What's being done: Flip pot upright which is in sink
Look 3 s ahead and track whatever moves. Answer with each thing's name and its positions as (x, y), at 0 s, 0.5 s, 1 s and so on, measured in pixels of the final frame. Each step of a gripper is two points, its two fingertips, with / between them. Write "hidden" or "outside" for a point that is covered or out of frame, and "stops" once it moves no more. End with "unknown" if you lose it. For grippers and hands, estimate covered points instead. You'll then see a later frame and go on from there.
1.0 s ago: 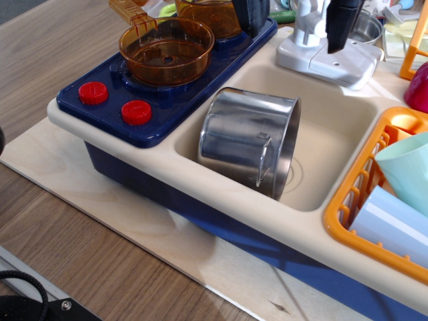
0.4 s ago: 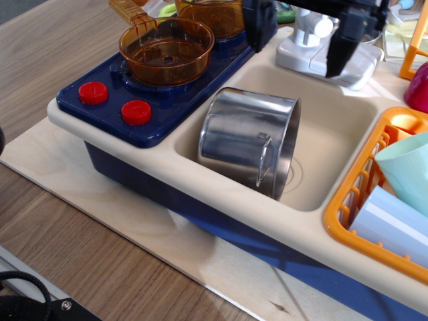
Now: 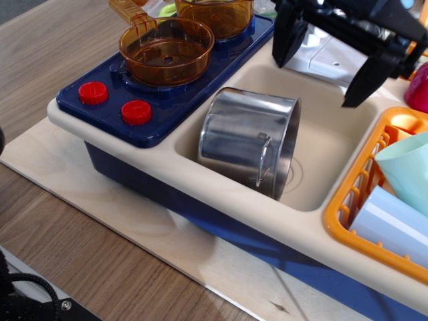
stainless steel pot: (249, 141) (249, 141) (249, 141) (248, 140) (245, 136) (257, 130) (267, 131)
black robot gripper: (280, 67)/(345, 106) (254, 88)/(311, 131) (244, 100)/(293, 147) (232, 106)/(275, 147) (238, 102)/(255, 118) (242, 84)/(251, 89) (230, 91)/(238, 94)

